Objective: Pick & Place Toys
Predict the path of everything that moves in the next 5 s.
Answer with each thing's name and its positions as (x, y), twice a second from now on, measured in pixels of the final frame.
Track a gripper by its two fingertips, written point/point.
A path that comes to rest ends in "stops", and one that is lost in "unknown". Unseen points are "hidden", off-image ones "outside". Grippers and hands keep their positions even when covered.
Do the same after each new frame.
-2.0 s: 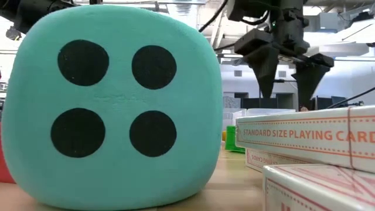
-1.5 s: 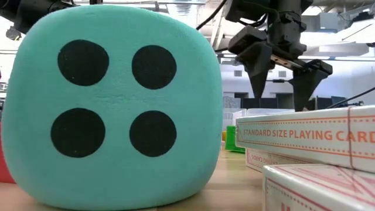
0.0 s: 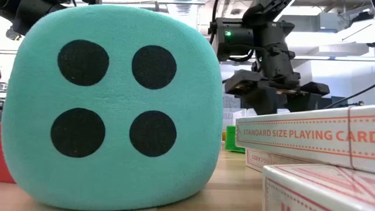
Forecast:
red toy block: hidden hidden (257, 79) (221, 67) (221, 95) (222, 122) (222, 128) stops
robot's left gripper: (140, 46)/(140, 46) (140, 46)/(140, 46) (140, 45)/(140, 45) (139, 44)/(139, 44) (148, 56)/(148, 56) (150, 60)/(150, 60) (151, 55)/(151, 55) (149, 51)/(149, 51) (142, 38)/(142, 38) outside (111, 12)/(99, 3)
robot's right gripper: (275, 139)/(301, 140) (283, 138)/(296, 138) (251, 83)/(262, 83) (214, 71)/(222, 71) (217, 79)/(224, 80) (214, 80)/(227, 81) (193, 66)/(205, 68) (214, 48)/(233, 55) (210, 25)/(227, 39) (205, 26)/(218, 39) (198, 15)/(217, 35)

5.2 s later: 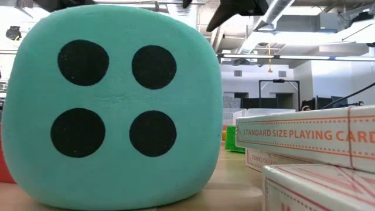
robot's left gripper: (80, 23)/(49, 1) (92, 71)/(45, 53) (80, 108)/(27, 94) (68, 132)/(14, 125) (62, 136)/(18, 135) (62, 119)/(46, 117) (112, 64)/(110, 62) (122, 63)/(126, 63) (130, 78)/(139, 78) (146, 55)/(143, 34) (139, 36)/(125, 7)
robot's right gripper: (184, 7)/(206, 30) (178, 8)/(200, 30) (180, 4)/(201, 27) (181, 2)/(202, 25) (181, 2)/(203, 25) (181, 4)/(202, 26) (180, 6)/(201, 27) (177, 9)/(197, 29) (173, 1)/(194, 23) (174, 1)/(194, 23) outside/(214, 25)

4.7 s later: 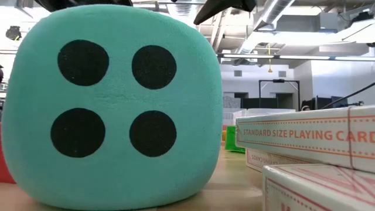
teal plush die: (112, 107) (112, 107) (112, 107) (112, 107) (112, 107) (112, 107) (112, 107) (112, 107) (112, 107) (112, 107) (99, 105)
robot's left gripper: (141, 41)/(130, 13) (140, 38)/(127, 10) (139, 39)/(127, 11) (142, 36)/(129, 8) (142, 35)/(130, 6) (142, 35)/(130, 6) (144, 37)/(133, 10) (144, 38)/(133, 10) (140, 37)/(132, 16) (133, 49)/(133, 49) (134, 49)/(134, 49)
robot's right gripper: (174, 1)/(194, 23) outside/(249, 11) outside outside outside/(314, 6) outside/(286, 36) outside/(298, 36) outside/(310, 34) outside/(308, 33) outside/(308, 43) (204, 65)/(288, 100)

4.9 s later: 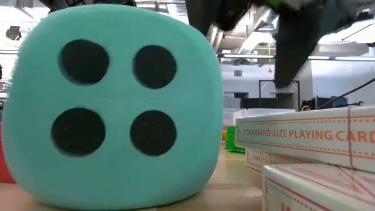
teal plush die: (113, 106) (45, 102) (37, 104) (37, 104) (27, 104) (0, 103) stops
playing card box: (322, 135) (322, 135) (322, 135) (322, 135) (323, 136) (326, 136) (332, 136) stops
robot's left gripper: (134, 50)/(134, 49) (131, 52)/(131, 52) (125, 58)/(125, 58) (125, 59)/(125, 58) (125, 59)/(124, 59) (119, 64)/(119, 64) (120, 63)/(120, 63) (122, 61)/(122, 61) stops
robot's right gripper: (208, 58)/(288, 93) (152, 53)/(244, 102) (109, 39)/(188, 95) (203, 64)/(304, 105) (148, 101)/(253, 139) (103, 75)/(198, 124) outside/(359, 28) (259, 33)/outside (270, 71)/outside (284, 113)/outside (287, 144)/outside

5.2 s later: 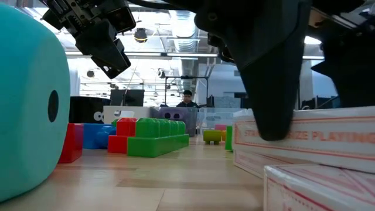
playing card box: (326, 137) (293, 66) (247, 32) (227, 49) (234, 44) (248, 62) (253, 92) (259, 112) hidden hidden hidden
playing card box: (307, 162) (296, 162) stops
robot's left gripper: (122, 61)/(122, 61) (122, 61)/(122, 61) (122, 61)/(122, 61) (114, 55)/(114, 55) (133, 66)/(133, 66) (148, 68)/(148, 68) (149, 69)/(149, 69) (149, 68)/(149, 68) (149, 68)/(149, 68) (149, 68)/(149, 68) (142, 60)/(142, 60)
robot's right gripper: (281, 143)/(373, 160) (233, 66)/(312, 94) (208, 37)/(248, 45) (196, 57)/(218, 59) (222, 43)/(237, 38) (246, 65)/(262, 59) (245, 101)/(262, 99) (246, 105)/(266, 104) (243, 103)/(261, 103) (229, 83)/(249, 88) (226, 66)/(253, 78)

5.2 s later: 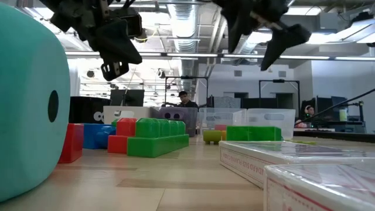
green toy block: (254, 139) (254, 139) (254, 139) (254, 139) (254, 139) (254, 139) (242, 139) (238, 138) stops
robot's left gripper: (138, 56)/(138, 56) (135, 47)/(135, 47) (132, 38)/(132, 38) (141, 41)/(141, 41) (116, 37)/(116, 37) (114, 34)/(114, 34) (114, 34)/(114, 34) (114, 34)/(114, 34) (115, 37)/(115, 37) (118, 39)/(118, 39) (120, 41)/(120, 41)
robot's right gripper: (231, 53)/(262, 70) outside/(286, 34) outside/(305, 4) outside/(355, 49) (226, 31)/(273, 62) (232, 92)/(264, 103) (250, 134)/(274, 134) (219, 130)/(248, 134) (213, 129)/(242, 134) (211, 130)/(243, 133) (215, 131)/(247, 133)

